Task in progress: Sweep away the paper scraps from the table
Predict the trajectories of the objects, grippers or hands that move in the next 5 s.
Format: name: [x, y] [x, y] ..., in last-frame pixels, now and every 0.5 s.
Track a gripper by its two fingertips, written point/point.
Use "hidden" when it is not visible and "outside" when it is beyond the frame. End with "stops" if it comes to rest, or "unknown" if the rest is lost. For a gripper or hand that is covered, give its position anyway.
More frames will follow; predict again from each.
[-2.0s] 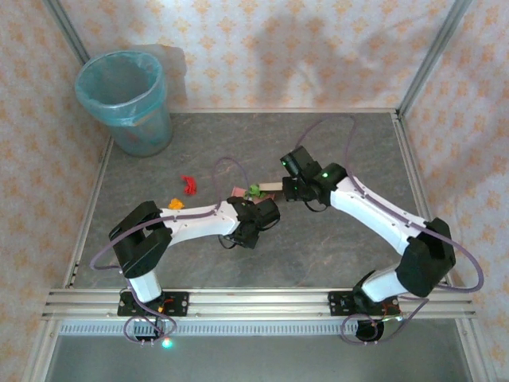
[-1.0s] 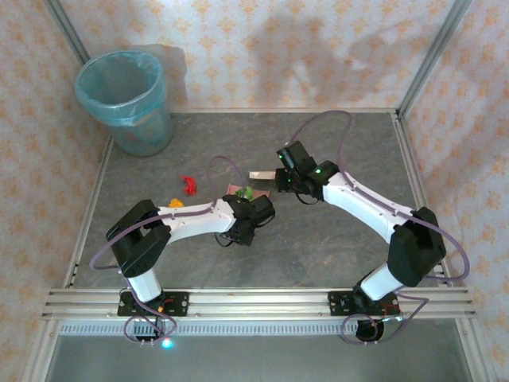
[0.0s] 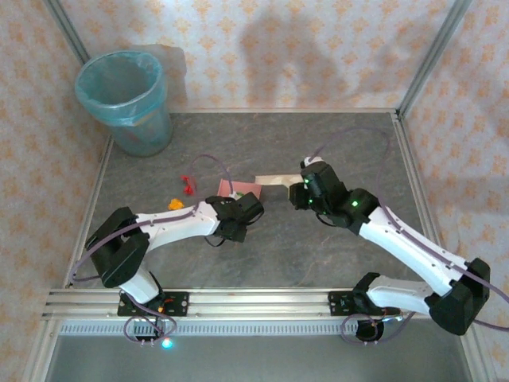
pink dustpan: [238, 199] [213, 160] [188, 122] [164, 84] [142, 53] [135, 53] [131, 52] [139, 59] [168, 94] [183, 156] [159, 159]
wooden hand brush: [281, 182] [283, 178] [286, 174] [288, 170] [288, 171] [287, 173] [287, 175] [288, 175] [289, 174] [279, 176] [231, 186]
green paper scrap: [239, 197] hidden hidden hidden [143, 59] [138, 57] hidden hidden hidden hidden hidden
robot's left gripper: [229, 229]/[234, 231] [226, 220]/[231, 222] [208, 173]/[214, 173] [178, 125]/[184, 123] [163, 91]/[167, 87] [160, 79]/[161, 74] [161, 77]/[161, 72] [149, 77]/[149, 72] [192, 140]/[195, 137] [180, 206]/[186, 205] [159, 209]/[165, 208]
robot's right gripper: [294, 190]/[300, 189] [324, 187]/[329, 189] [304, 189]/[309, 190] [301, 187]/[305, 189] [300, 188]/[305, 189] [300, 189]/[304, 191] [300, 190]/[304, 191] [300, 190]/[304, 192] [300, 190]/[305, 191] [299, 190]/[303, 191] [246, 184]/[251, 183]

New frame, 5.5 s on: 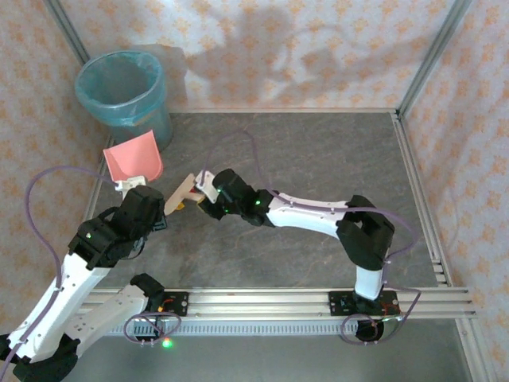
pink dustpan: [134, 161] [132, 161] [132, 161] [133, 161] [134, 162] [136, 162] [141, 164] [183, 172] [247, 193] [268, 223] [270, 227]
wooden hand brush: [183, 195] [184, 206] [234, 185] [222, 175] [211, 166] [239, 182] [294, 178] [315, 164] [329, 164] [328, 166] [319, 174]
red paper scrap: [189, 185] [192, 180] [208, 171] [208, 172] [208, 174] hidden [280, 193] stops
orange paper scrap: [176, 205] hidden [239, 187] [237, 187] [234, 186] hidden hidden [291, 193] stops
robot's left gripper: [148, 208]/[154, 207] [146, 208]/[152, 207] [147, 208]/[152, 207] [147, 209]/[153, 207] [147, 209]/[153, 208] [149, 209]/[155, 208] [152, 210]/[158, 209] [180, 215]/[185, 215] [234, 229]/[239, 231] [246, 251]/[250, 254] [248, 257]/[251, 260]
robot's right gripper: [202, 201]/[205, 196] [205, 212]/[208, 207] [248, 190]/[251, 185] [259, 171]/[265, 168] [219, 172]/[224, 169] [244, 190]/[249, 186] [294, 187]/[299, 185] [323, 178]/[329, 178] [333, 178]/[338, 180] [333, 179]/[338, 181] [323, 185]/[329, 187]

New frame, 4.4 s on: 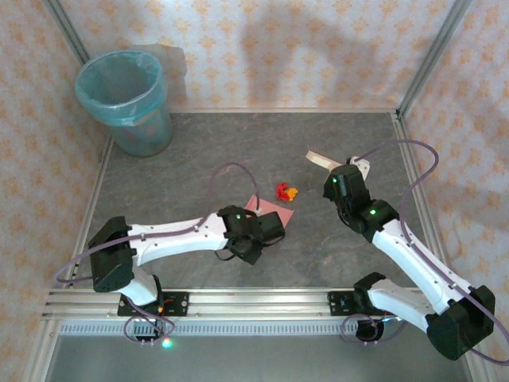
wooden hand brush: [329, 165] [321, 172] [311, 180] [301, 187] [295, 191] [307, 185] [307, 189] [296, 198] [301, 193] [311, 185] [296, 189]
orange paper scrap: [291, 193] [291, 193] hidden hidden hidden [287, 191] [286, 191] [285, 192] hidden [275, 196] [275, 196]
robot's right gripper: [333, 179]/[339, 181] [325, 185]/[330, 187] [317, 188]/[323, 189] [306, 188]/[312, 188] [300, 198]/[306, 197] [319, 188]/[325, 188] [317, 192]/[323, 191] [303, 207]/[309, 205] [311, 202]/[317, 201] [319, 188]/[325, 188] [301, 191]/[306, 190]

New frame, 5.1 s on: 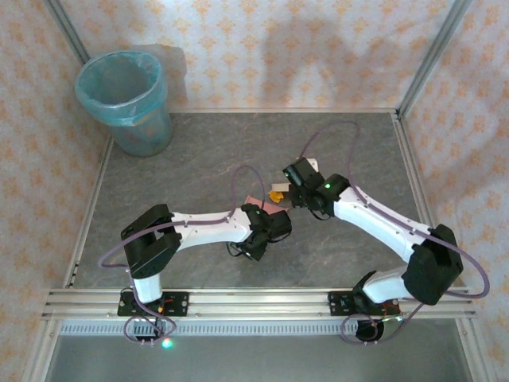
pink dustpan: [262, 218] [262, 218] [260, 215] [255, 206] [243, 186] [210, 154] [173, 113] [150, 84] [131, 59] [127, 55] [120, 57]
wooden hand brush: [293, 189] [286, 209] [305, 195] [320, 169] [304, 166] [290, 167] [284, 171] [279, 172] [276, 173] stops
red paper scrap: hidden hidden hidden [254, 206] [237, 189] [197, 165] hidden hidden hidden hidden hidden
orange paper scrap: [275, 196] hidden [271, 210] [269, 204] [257, 184] [224, 155] hidden hidden [135, 64] [131, 61] hidden
robot's left gripper: [244, 248]/[248, 250] [244, 246]/[248, 249] [242, 246]/[246, 249] [240, 239]/[244, 242] [233, 226]/[237, 228] [207, 200]/[213, 201] [178, 158]/[183, 158] [161, 117]/[166, 115] [152, 98]/[156, 94] [156, 78]/[158, 73] [151, 78]/[151, 73]
robot's right gripper: [300, 193]/[305, 193] [301, 212]/[307, 211] [316, 206]/[322, 206] [329, 188]/[335, 188] [311, 185]/[316, 187] [299, 188]/[304, 189] [295, 189]/[299, 190] [289, 189]/[293, 190] stops

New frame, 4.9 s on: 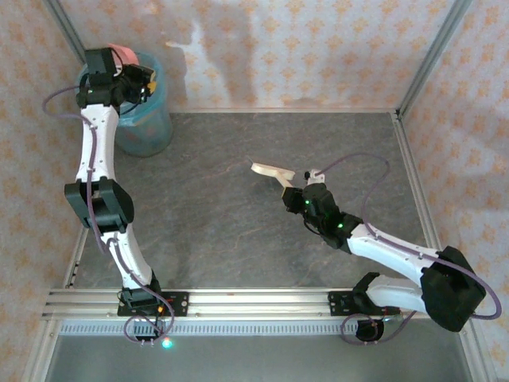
pink dustpan: [121, 60] [118, 45] [117, 43] [153, 53] [233, 102] [263, 161] [247, 187] [230, 194] [226, 196] stops
wooden hand brush: [275, 173] [275, 173] [275, 173] [277, 172] [283, 169] [294, 166] [300, 163] [293, 164] [284, 170] [280, 174] [280, 180]
robot's left gripper: [152, 80]/[153, 75] [149, 65]/[148, 60] [149, 63]/[148, 58] [168, 71]/[168, 66] [256, 150]/[259, 148] [253, 215]/[258, 216] [236, 226]/[241, 228] [221, 229]/[225, 231] [216, 229]/[223, 231] [204, 220]/[228, 224] [176, 214]/[206, 212]
robot's right gripper: [287, 189]/[292, 190] [287, 189]/[292, 190] [287, 189]/[292, 190] [287, 189]/[292, 190] [293, 187]/[298, 188] [304, 187]/[308, 188] [309, 186]/[314, 188] [300, 182]/[305, 184] [286, 182]/[291, 183] [279, 185]/[285, 186] [278, 198]/[285, 199]

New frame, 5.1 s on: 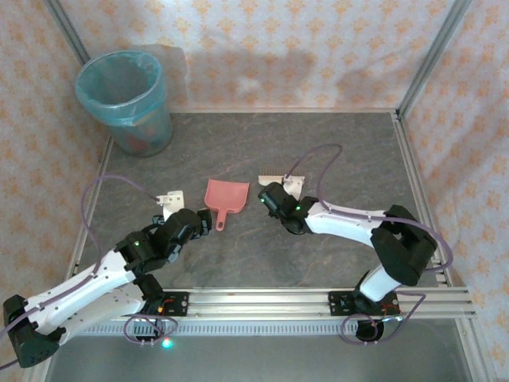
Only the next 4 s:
robot's left gripper: [172, 214]/[203, 211] [163, 213]/[195, 207] [143, 216]/[174, 204] [139, 186]/[170, 168] [128, 167]/[150, 144] [123, 183]/[149, 166] [136, 184]/[164, 176] [157, 184]/[185, 182] [152, 177]/[180, 174]
robot's right gripper: [279, 202]/[286, 203] [279, 204]/[289, 207] [306, 189]/[328, 200] [351, 155]/[376, 174] [367, 170]/[393, 186] [356, 175]/[383, 185] [348, 174]/[375, 182] [344, 178]/[371, 185] [347, 173]/[373, 180]

